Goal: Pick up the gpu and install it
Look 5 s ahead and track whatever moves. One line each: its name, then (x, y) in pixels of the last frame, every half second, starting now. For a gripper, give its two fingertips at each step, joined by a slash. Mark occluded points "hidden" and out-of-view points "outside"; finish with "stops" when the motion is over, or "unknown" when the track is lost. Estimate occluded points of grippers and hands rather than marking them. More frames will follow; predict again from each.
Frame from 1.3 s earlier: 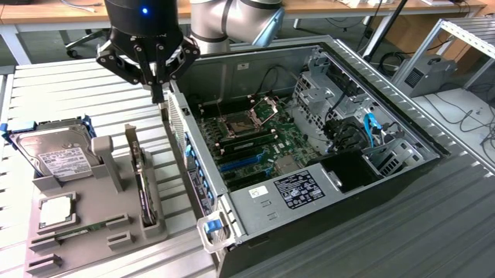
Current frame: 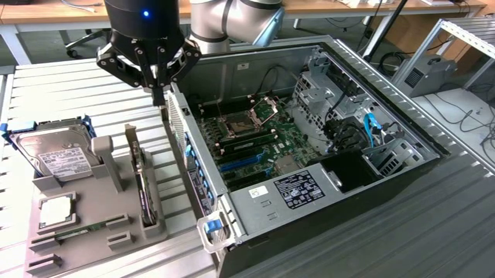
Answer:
gripper: (160, 101)/(160, 102) (161, 102)/(160, 102) (161, 103)/(160, 103) (161, 104)/(161, 104) (161, 105)/(161, 105) (162, 106)/(161, 106) (162, 107)/(162, 107) (162, 107)/(162, 107) (162, 108)/(161, 108) stops

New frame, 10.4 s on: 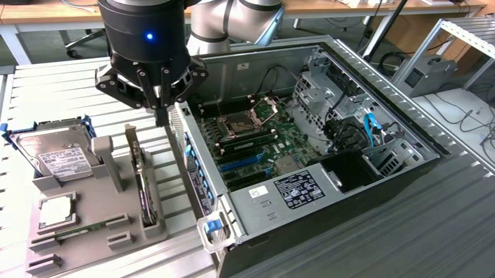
gripper: (164, 121)/(163, 121) (164, 122)/(164, 122) (164, 124)/(164, 124) (165, 125)/(164, 125) (165, 126)/(165, 126) (165, 127)/(165, 127) (166, 128)/(165, 128) (166, 129)/(166, 129) (166, 130)/(166, 130) (167, 131)/(166, 131) (168, 134)/(168, 135)

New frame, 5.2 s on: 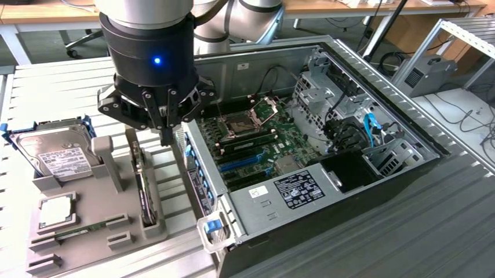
gripper: (169, 139)/(169, 139) (180, 138)/(158, 142) (181, 141)/(157, 145) (181, 146)/(157, 151) (181, 147)/(158, 152) stops

